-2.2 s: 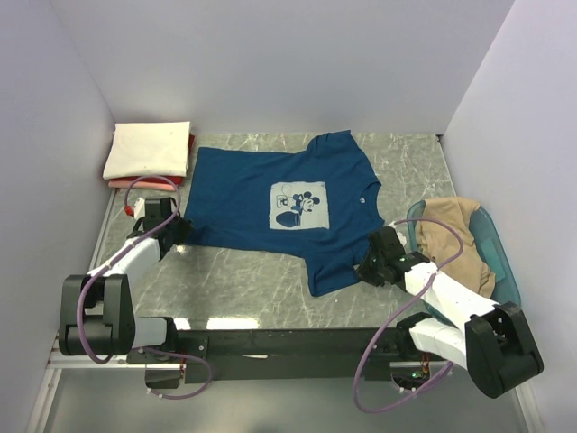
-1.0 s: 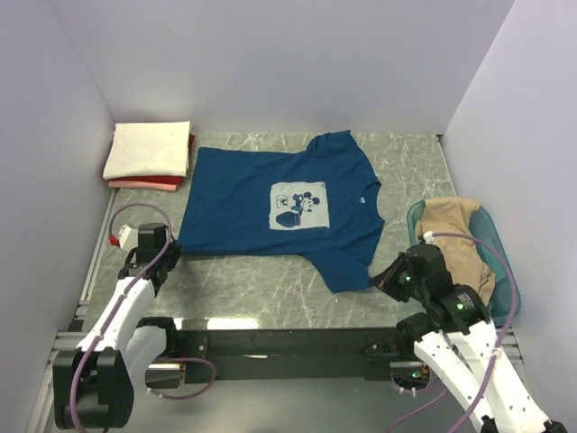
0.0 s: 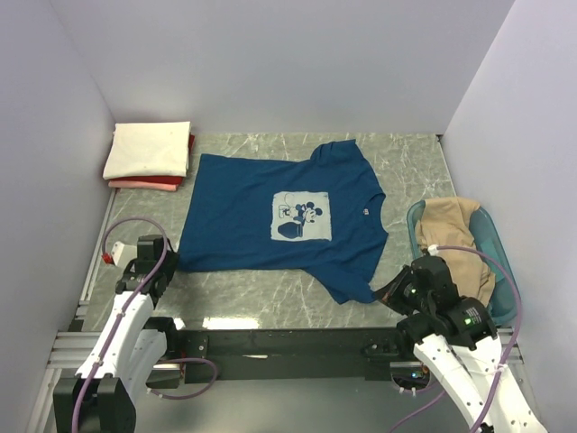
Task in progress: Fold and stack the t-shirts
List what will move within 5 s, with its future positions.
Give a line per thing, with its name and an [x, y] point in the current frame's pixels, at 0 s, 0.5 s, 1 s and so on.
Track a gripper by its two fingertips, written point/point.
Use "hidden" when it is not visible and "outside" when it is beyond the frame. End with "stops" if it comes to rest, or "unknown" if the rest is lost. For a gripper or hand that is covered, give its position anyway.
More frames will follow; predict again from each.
blue printed t-shirt: [293, 218] [293, 218] [292, 214] [291, 207] [290, 202] [290, 199] stops
robot's left gripper: [167, 270]/[172, 256] [173, 267]/[173, 267] [172, 236]/[172, 236] [178, 217]/[178, 217] [181, 210]/[181, 210] [182, 207]/[182, 207] [189, 198]/[189, 198] [188, 200]/[188, 200] [186, 198]/[186, 198] [185, 193]/[194, 181] [194, 221]/[203, 207]
robot's right gripper: [374, 295]/[374, 295] [376, 284]/[376, 284] [370, 248]/[370, 248] [369, 223]/[369, 223] [367, 191]/[367, 191] [373, 185]/[373, 185] [377, 185]/[377, 185] [380, 187]/[380, 187] [381, 188]/[381, 188] [368, 180]/[376, 187] [342, 219]/[350, 224]

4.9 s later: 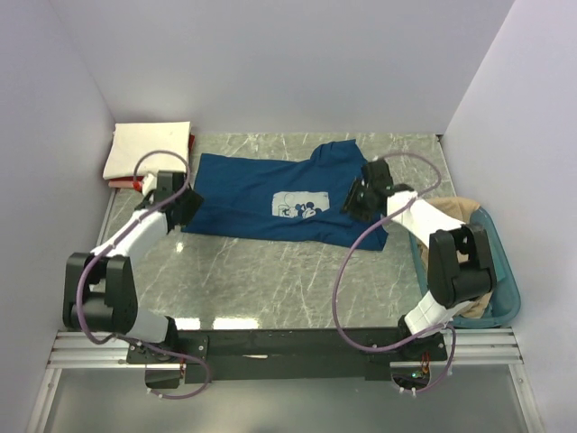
robot's left gripper: [192, 215]/[201, 201] [194, 221]/[203, 207] [194, 224]/[203, 211] [195, 224]/[204, 211] [195, 224]/[204, 212] [195, 225]/[204, 212] [194, 231]/[203, 217] [186, 235]/[193, 221] [187, 236]/[194, 222] [186, 231]/[191, 223] [188, 225]/[188, 225]
robot's right gripper: [341, 212]/[350, 216] [344, 223]/[351, 227] [345, 223]/[351, 228] [349, 222]/[349, 222] [341, 194]/[341, 194] [327, 183]/[327, 183] [319, 180]/[326, 182] [337, 205]/[346, 209] [362, 232]/[370, 238] [371, 241]/[379, 247] [372, 244]/[373, 245]

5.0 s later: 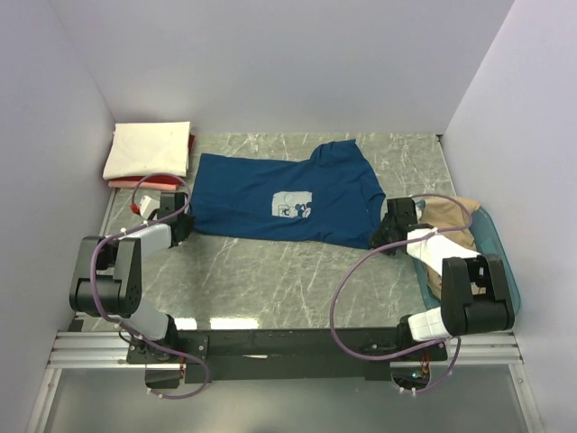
blue printed t-shirt: [290, 197] [289, 200] [287, 219] [286, 235] stops
robot's left gripper: [188, 226]/[188, 226] [181, 232]/[181, 232] [171, 259]/[171, 259] [163, 266]/[171, 246] [170, 225]/[178, 208] [187, 202]/[196, 188] [188, 196]/[195, 185] [189, 196]/[193, 190] [189, 196]/[193, 190] [191, 192]/[191, 192] [191, 191]/[191, 191]
robot's right gripper: [371, 243]/[375, 246] [382, 234]/[382, 234] [383, 252]/[383, 252] [369, 254]/[384, 267] [361, 206]/[377, 218] [348, 143]/[364, 151] [343, 157]/[358, 164] [341, 161]/[355, 167] [340, 166]/[349, 170] [343, 169]/[343, 169] [352, 167]/[352, 167]

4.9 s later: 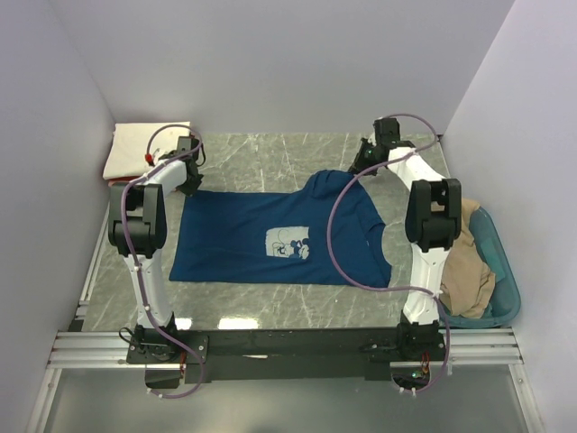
blue printed t-shirt: [286, 235] [286, 235] [286, 235] [286, 235] [286, 235] [286, 234] [285, 232] [283, 237] [283, 241] [282, 246] [282, 247]
robot's left gripper: [192, 192]/[192, 192] [187, 183]/[187, 183] [188, 193]/[193, 186] [191, 191]/[195, 186] [192, 190]/[192, 190] [192, 187]/[192, 187] [188, 183]/[188, 183] [180, 190]/[180, 190] [178, 212]/[178, 212] [178, 223]/[178, 223] [174, 231]/[174, 231]
robot's right gripper: [350, 171]/[350, 171] [357, 165]/[357, 165] [356, 167]/[356, 167] [356, 167]/[356, 167] [356, 168]/[356, 168] [358, 167]/[358, 167] [362, 169]/[362, 169] [370, 190]/[370, 190] [369, 221]/[369, 221] [367, 231]/[367, 231] [368, 236]/[368, 236]

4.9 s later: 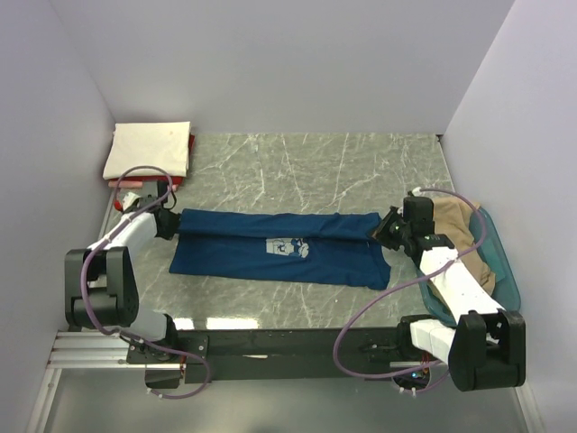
robot's left gripper: [174, 229]/[174, 229] [171, 239]/[180, 222] [190, 214]/[203, 199] [203, 214]/[216, 202] [203, 214]/[217, 202] [204, 214]/[217, 202] [209, 218]/[222, 207] [244, 234]/[255, 228] [288, 250]/[298, 249] [303, 259]/[313, 260] [311, 261]/[313, 261]
robot's right gripper: [368, 233]/[368, 233] [359, 238]/[373, 248] [351, 205]/[363, 212] [336, 215]/[346, 219] [335, 218]/[341, 220] [331, 220]/[331, 220] [310, 253]/[310, 253] [313, 245]/[323, 247] [339, 224]/[348, 226] [334, 229]/[343, 231] [341, 237]/[341, 237]

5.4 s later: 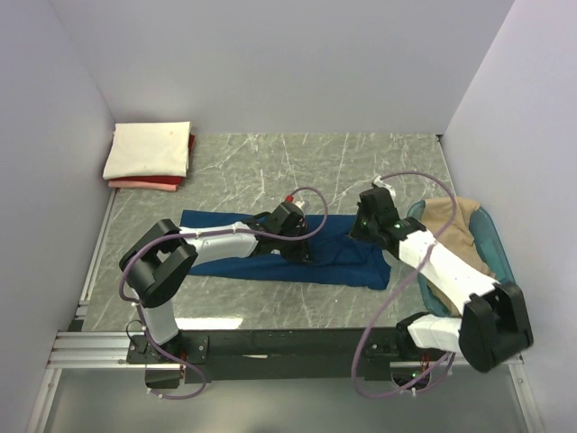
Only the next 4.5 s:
robot's left gripper: [312, 260]/[312, 260] [311, 257]/[311, 257] [310, 262]/[311, 262] [298, 263]/[307, 264] [314, 254]/[315, 254] [314, 265]/[314, 265] [285, 233]/[288, 232] [235, 251]/[238, 250] [235, 254]/[237, 254] [261, 276]/[263, 275]
robot's right gripper: [352, 232]/[352, 232] [365, 251]/[365, 251] [364, 273]/[364, 273] [361, 269]/[371, 273] [348, 249]/[355, 253] [344, 264]/[349, 268] [350, 241]/[358, 246] [335, 252]/[344, 256] [328, 237]/[335, 240] [318, 208]/[324, 209]

